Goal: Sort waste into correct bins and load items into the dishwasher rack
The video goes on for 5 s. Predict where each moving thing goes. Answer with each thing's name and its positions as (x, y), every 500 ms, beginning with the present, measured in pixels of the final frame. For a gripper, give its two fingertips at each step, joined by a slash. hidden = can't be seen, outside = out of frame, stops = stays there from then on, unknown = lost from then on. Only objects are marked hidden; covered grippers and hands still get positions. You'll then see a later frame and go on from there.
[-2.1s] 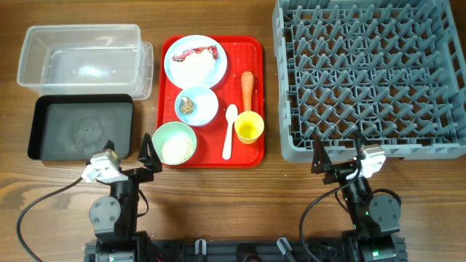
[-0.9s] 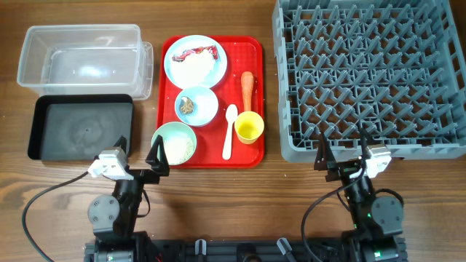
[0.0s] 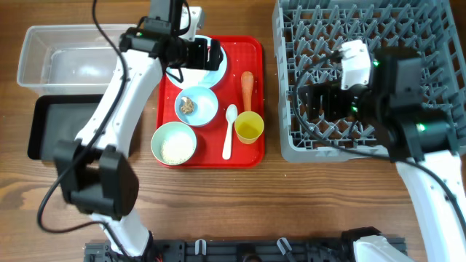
crumpled white napkin: (191, 68) (189, 66) (153, 47) (116, 50) (95, 65) stops
red snack wrapper: hidden hidden hidden (197, 51) (197, 51) (197, 51) hidden (195, 50) (175, 26) hidden hidden
robot's left gripper: (189, 53)/(223, 56) (183, 59)/(214, 60) (194, 53)/(194, 53) (71, 29)/(73, 28) (88, 14)/(125, 2) (187, 52)/(219, 55) (186, 54)/(211, 53) (194, 66)/(194, 66) (118, 32)/(118, 32) (93, 64)/(115, 48) (193, 120)/(214, 119)
robot's right gripper: (300, 91)/(337, 81) (297, 105)/(332, 96) (297, 107)/(333, 98) (297, 107)/(333, 98) (297, 107)/(333, 99) (298, 112)/(333, 103) (298, 112)/(333, 104) (298, 111)/(333, 103) (297, 110)/(333, 103) (297, 108)/(333, 101) (297, 106)/(333, 100)

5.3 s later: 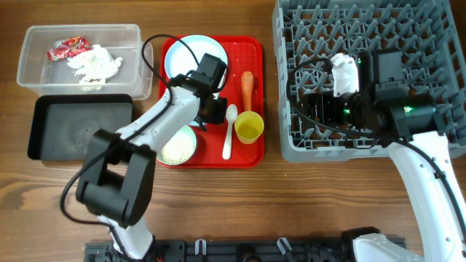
light blue bowl: (197, 106) (187, 108) (138, 113) (102, 113) (90, 105) (131, 74) (193, 91) (204, 107) (202, 108) stops
brown food scrap: hidden hidden (120, 119) hidden (90, 148) (85, 148) stops
light green bowl: (174, 143) (173, 145) (174, 144) (174, 143) (174, 143) (174, 143) (174, 143) (174, 143) (174, 143) (168, 140) (155, 134)
white rice: (177, 149) (176, 151) (177, 149) (177, 149) (177, 149) (177, 149) (177, 149) (177, 149) (177, 149) (171, 146) (157, 140)
robot's left gripper: (209, 115)/(220, 117) (214, 107)/(214, 107) (169, 99)/(169, 99) (99, 104)/(99, 104) (77, 94)/(77, 94) (105, 68)/(104, 68) (225, 91)/(225, 91) (205, 107)/(231, 114) (190, 146)/(213, 147) (196, 153)/(198, 153) (183, 135)/(183, 135)

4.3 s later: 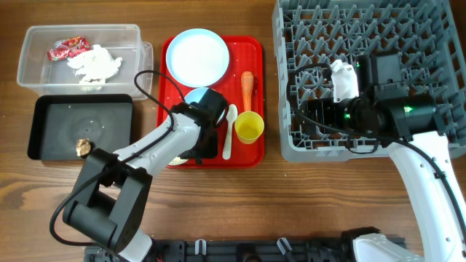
light green bowl: (174, 143) (161, 137) (132, 125) (101, 113) (93, 107) (106, 112) (140, 128) (171, 144) (176, 146) stops
white rice: (177, 149) (164, 143) (131, 133) (102, 131) (101, 138) stops
light blue plate: (197, 57) (195, 64) stops
robot's left gripper: (193, 154)/(207, 154) (195, 150)/(195, 150) (141, 114)/(141, 114) (117, 101)/(117, 101) (81, 92)/(81, 92) (82, 90)/(82, 90) (140, 122)/(140, 122) (195, 138)/(195, 138) (191, 147)/(210, 145) (205, 109)/(237, 111) (233, 79)/(260, 83)

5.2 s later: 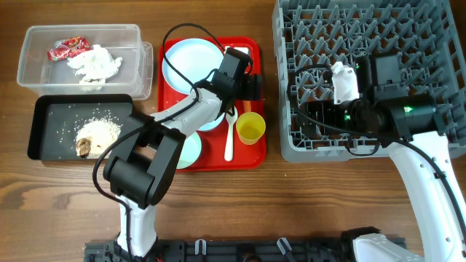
orange carrot: (246, 95) (246, 95) (234, 68) (180, 96) (126, 124) hidden (105, 135) stops
yellow cup: (250, 128) (250, 128) (250, 128) (250, 128) (250, 128) (250, 128) (250, 128) (252, 129) (253, 115) (252, 88) (249, 77)
robot's left gripper: (235, 81)/(260, 84) (246, 85)/(254, 85) (231, 57)/(239, 57) (100, 107)/(106, 103) (91, 135)/(102, 119) (167, 100)/(194, 96) (188, 103)/(217, 108) (239, 127)/(245, 129) (239, 132)/(239, 132) (220, 74)/(220, 74) (236, 85)/(238, 83)
robot's right gripper: (298, 119)/(333, 115) (298, 119)/(333, 115) (298, 120)/(333, 115) (298, 120)/(333, 115) (298, 121)/(334, 117) (289, 103)/(322, 99) (254, 93)/(285, 96) (297, 101)/(332, 105) (295, 105)/(331, 108) (251, 89)/(261, 64) (252, 88)/(255, 73)

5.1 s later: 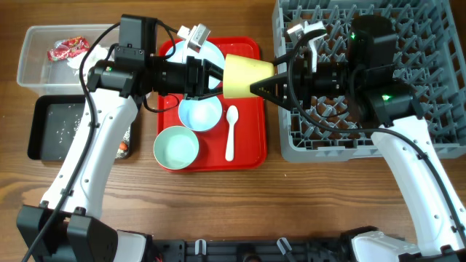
light blue bowl: (200, 111) (200, 111) (200, 111) (200, 111) (200, 111) (200, 111) (200, 111) (201, 111) (205, 110) (277, 42) (329, 18)
yellow cup: (248, 76) (319, 93) (338, 127) (336, 126) (331, 126) (322, 126) hidden hidden hidden (322, 126) (322, 126)
robot's left gripper: (236, 86)/(239, 83) (212, 83)/(226, 79) (200, 88)/(219, 86) (200, 90)/(219, 88) (199, 92)/(218, 90) (199, 92)/(218, 90) (134, 102)/(159, 92) (94, 108)/(131, 88) stops
robot's right gripper: (251, 88)/(255, 73) (323, 96)/(343, 102) (331, 124)/(355, 129) (324, 122)/(349, 127) (321, 125)/(346, 129) (315, 115)/(351, 124) (229, 86)/(258, 86) (215, 112)/(225, 112) (225, 111)/(225, 111) (309, 43)/(310, 43) (334, 6)/(335, 6)

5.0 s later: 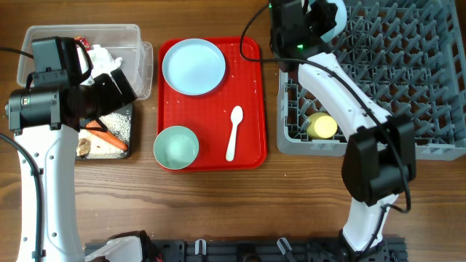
light blue bowl: (329, 18) (322, 42) (306, 53) (301, 56) stops
light green bowl: (176, 148) (176, 148) (176, 148) (179, 146) (187, 142) (194, 139) (234, 117) (317, 71) (320, 83) (316, 103) (311, 103)
robot's right gripper: (334, 6)/(335, 6) (329, 26)/(329, 26) (276, 47)/(301, 24) (186, 129)/(209, 126) (200, 151)/(203, 151) (207, 141)/(215, 140) (230, 117)/(230, 117) (363, 69)/(363, 69) (339, 78)/(340, 78) (310, 105)/(317, 89) (264, 91)/(288, 59)

